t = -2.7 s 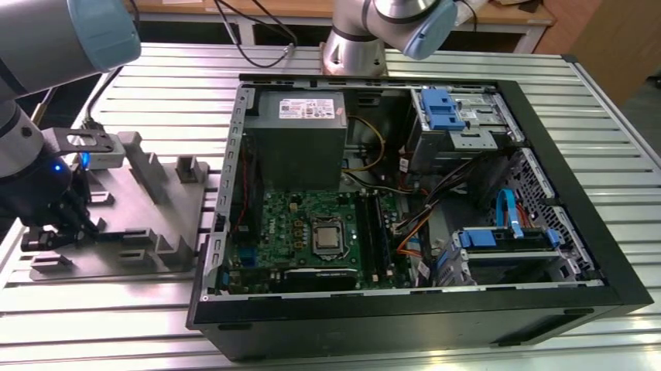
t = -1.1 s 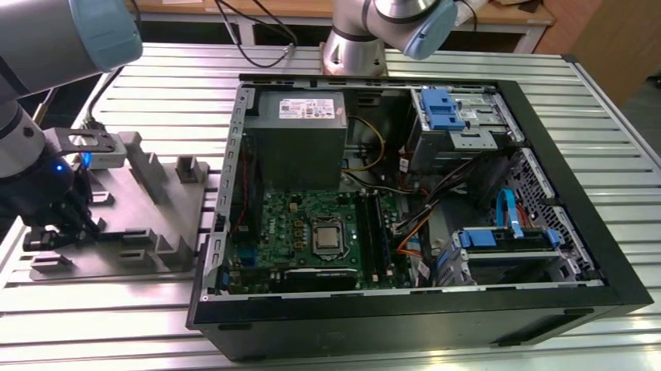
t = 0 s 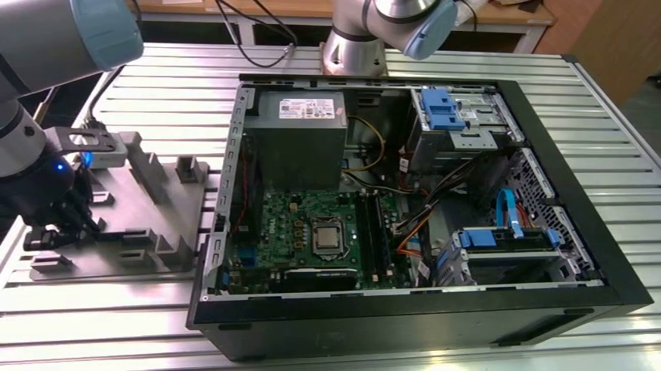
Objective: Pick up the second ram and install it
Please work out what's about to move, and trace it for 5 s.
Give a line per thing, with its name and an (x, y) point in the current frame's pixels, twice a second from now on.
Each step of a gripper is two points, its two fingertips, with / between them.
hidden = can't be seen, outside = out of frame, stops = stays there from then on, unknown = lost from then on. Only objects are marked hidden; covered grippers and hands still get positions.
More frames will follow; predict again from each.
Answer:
RAM stick: (95, 238) (95, 238) (95, 238) (95, 238) (95, 238) (95, 238) (95, 238) (93, 236) (91, 233) (86, 226) (80, 219)
gripper: (97, 237)/(95, 242) (97, 236)/(95, 242) (96, 236)/(95, 241) (95, 238)/(95, 239) (95, 238)/(95, 239) (95, 238)/(95, 239) (95, 238)/(95, 239) (95, 238)/(95, 239) (91, 234)/(90, 235) (85, 229)/(84, 230) (78, 223)/(78, 223)

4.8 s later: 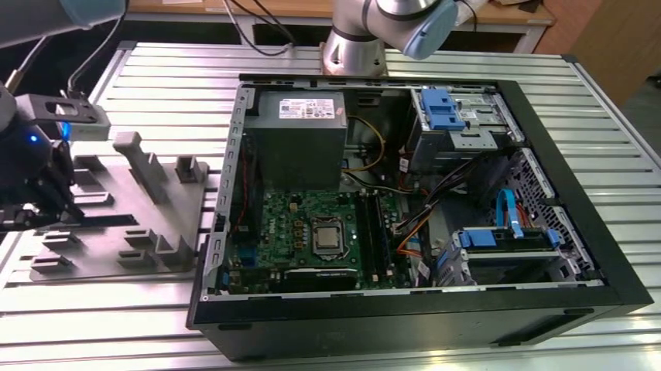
RAM stick: (84, 223) (75, 214) (67, 205) (58, 196) (50, 187) (37, 174) (25, 162) (13, 150) (2, 139) (0, 133) (0, 127)
gripper: (81, 225)/(81, 226) (74, 218)/(73, 219) (64, 210)/(64, 211) (53, 200)/(53, 201) (41, 189)/(41, 190) (29, 177)/(28, 179) (16, 165)/(15, 166) (4, 154)/(3, 155) outside outside outside

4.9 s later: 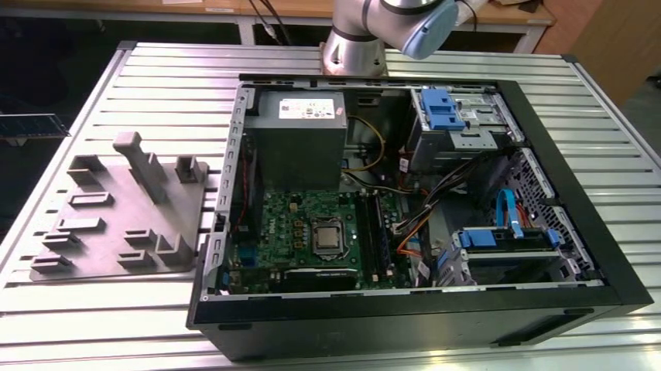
RAM stick: (0, 127) (0, 127) (4, 127) (14, 127) (24, 128) (44, 128) (64, 128) (84, 129) (101, 129) (120, 129) (138, 129)
gripper: outside outside outside outside (15, 130)/(15, 131) (34, 130)/(33, 131) (53, 130)/(53, 131) (78, 130)/(77, 131) (96, 131)/(95, 132) (114, 131)/(114, 132) (133, 131)/(133, 132)

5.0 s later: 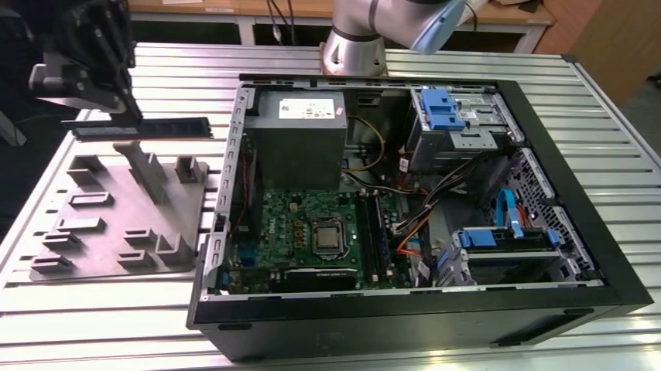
RAM stick: (138, 129) (158, 129) (177, 129) (196, 130) (216, 130) (238, 131) (259, 132) (278, 132) (297, 132) (316, 133) (328, 133)
gripper: (133, 131)/(133, 132) (153, 132)/(152, 133) (171, 132)/(171, 133) (189, 132)/(189, 133) (210, 132)/(210, 133) (230, 132)/(230, 134) (249, 133)/(249, 134) (270, 134)/(270, 135) (290, 134)/(290, 135) (312, 135)/(312, 136) (323, 135)/(323, 136)

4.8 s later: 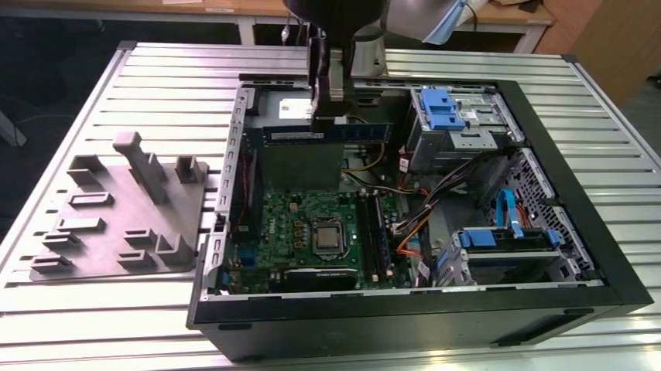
RAM stick: (327, 133) (329, 134) (330, 137) (332, 143) (332, 148) (332, 154) (330, 159) (329, 165) (329, 169) stops
gripper: (321, 135)/(321, 136) (323, 135)/(323, 136) (324, 138)/(324, 139) (326, 144)/(326, 145) (326, 149)/(326, 150) (326, 155)/(326, 156) (326, 160)/(326, 161) (326, 165)/(326, 166) (325, 170)/(325, 171) stops

